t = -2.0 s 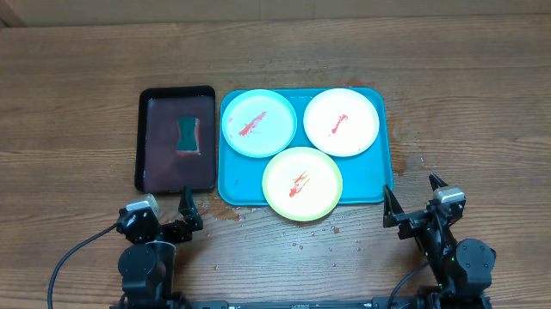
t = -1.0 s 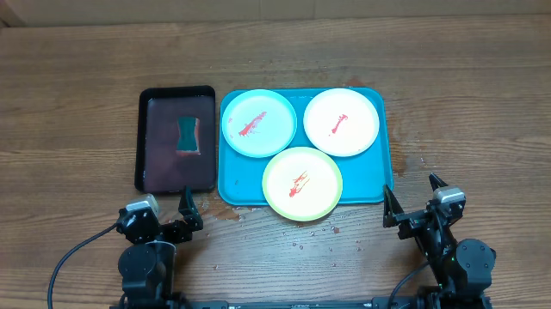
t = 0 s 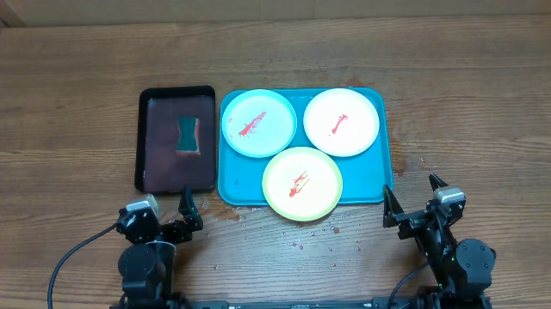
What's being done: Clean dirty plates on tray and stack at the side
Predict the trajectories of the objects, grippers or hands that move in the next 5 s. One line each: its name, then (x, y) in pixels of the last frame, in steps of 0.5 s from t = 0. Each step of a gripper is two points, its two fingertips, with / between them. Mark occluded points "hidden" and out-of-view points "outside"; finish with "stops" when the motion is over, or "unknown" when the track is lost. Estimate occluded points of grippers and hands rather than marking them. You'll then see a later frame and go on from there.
robot's left gripper: (144, 198)/(186, 188) (144, 198)/(186, 188) (144, 198)/(186, 188) (144, 198)/(186, 188) (144, 198)/(186, 188) (146, 188)/(189, 182) (134, 164)/(182, 157) (127, 119)/(174, 112) (151, 126)/(192, 120) (162, 120)/(197, 115) (173, 122)/(199, 118)
robot's right gripper: (385, 187)/(430, 176) (375, 190)/(407, 182) (375, 163)/(409, 160) (344, 110)/(380, 106) (326, 125)/(364, 118) (326, 122)/(364, 115) (325, 119)/(363, 110) (328, 122)/(367, 114) (333, 125)/(372, 118) stops

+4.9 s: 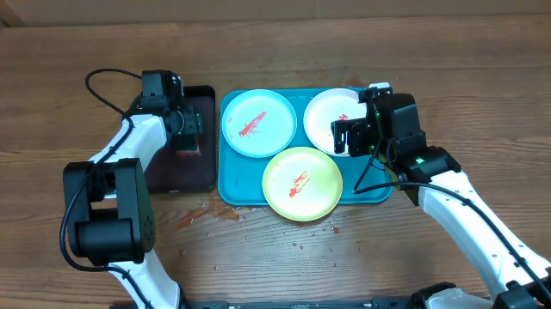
green and pink sponge: (188, 136) (188, 136) (188, 136) (187, 136) (184, 133) (181, 130) (187, 123) (237, 108) (254, 118) (255, 123) (255, 124)
robot's left gripper: (170, 123)/(198, 119) (184, 121)/(208, 119) (185, 124)/(203, 121) (189, 124)/(199, 123) (191, 121)/(191, 121) (182, 109)/(182, 109) (189, 109)/(190, 109) (250, 84)/(251, 84) (261, 103)/(261, 103) stops
robot's right gripper: (333, 125)/(373, 118) (333, 125)/(373, 118) (333, 125)/(373, 118) (333, 125)/(373, 118) (333, 125)/(373, 118) (333, 125)/(373, 118) (332, 126)/(371, 120) (324, 129)/(360, 122) (306, 124)/(333, 118) (302, 129)/(321, 126) (286, 136)/(302, 132)

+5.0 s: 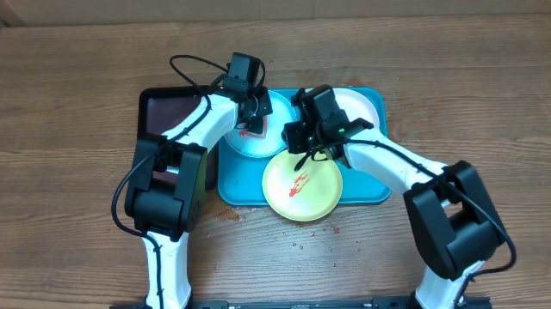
green and pink sponge: (255, 124) (254, 124) (254, 125) (260, 127) (255, 133) (253, 137) (253, 140) (252, 141) (243, 136) (236, 133) (245, 140)
light blue plate: (259, 123) (258, 129) (258, 134) (258, 135) (259, 133) (259, 131) (259, 130) stops
yellow-green plate: (302, 184) (312, 189) (321, 194) stops
robot's left gripper: (260, 106)/(260, 106) (259, 107)/(260, 107) (258, 109)/(258, 109) (265, 111)/(265, 111) (257, 119)/(257, 119) (250, 113)/(250, 113) (260, 127)/(261, 127) (258, 127)/(258, 127) (242, 121)/(242, 121) (230, 119)/(230, 119) (249, 127)/(249, 127)
robot's right gripper: (286, 136)/(302, 132) (288, 137)/(300, 133) (296, 125)/(296, 125) (295, 120)/(295, 120) (294, 116)/(295, 116) stops

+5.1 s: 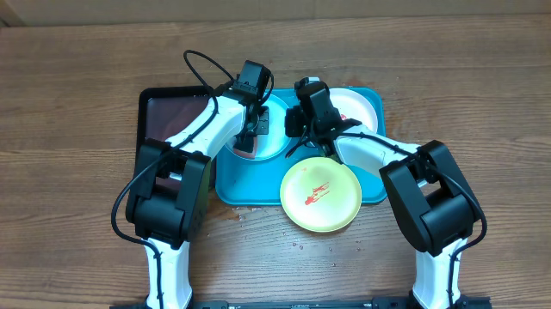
green and pink sponge: (247, 142) (252, 136) (247, 135) (241, 133) (244, 131) (249, 129) (253, 132) (259, 127) (260, 123) stops
robot's left gripper: (251, 128)/(251, 128) (258, 121)/(258, 121) (246, 116)/(246, 116) (240, 116)/(240, 116) (266, 116)/(266, 116) (246, 111)/(246, 111) (249, 119)/(249, 119) (270, 109)/(270, 109) (249, 113)/(249, 113) (253, 108)/(253, 108) (263, 104)/(263, 104)

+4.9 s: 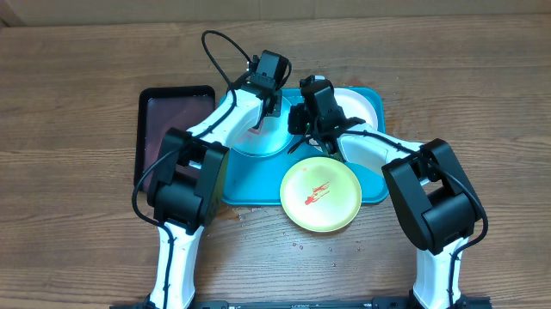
green and pink sponge: (256, 120) (261, 126) (254, 134) (242, 118) (251, 118) (254, 124) (251, 124) (240, 127) (251, 130) (259, 125) (252, 123)
robot's left gripper: (260, 103)/(260, 103) (268, 116)/(269, 116) (256, 120)/(256, 120) (246, 103)/(246, 103) (261, 108)/(261, 108) (262, 120)/(262, 120) (251, 107)/(251, 107) (237, 115)/(237, 115) (257, 116)/(257, 116) (264, 108)/(264, 108) (246, 105)/(246, 105)

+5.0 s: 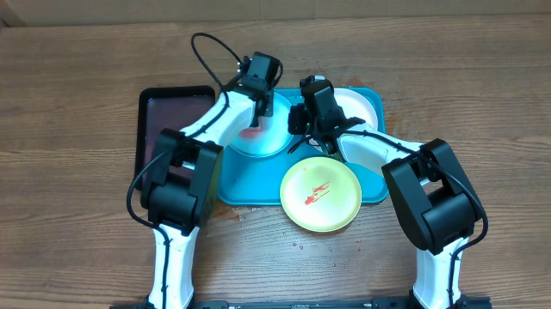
green and pink sponge: (252, 123) (238, 130) (253, 129) (255, 125) (250, 123) (242, 115) (205, 111) (170, 133) (182, 152) stops
robot's left gripper: (246, 105)/(246, 105) (236, 119)/(236, 119) (253, 114)/(253, 114) (257, 106)/(257, 106) (236, 106)/(236, 106) (241, 104)/(241, 104) (202, 90)/(203, 90) (173, 118)/(173, 118) (165, 134)/(195, 128) (156, 109)/(197, 102) (168, 99)/(210, 95)

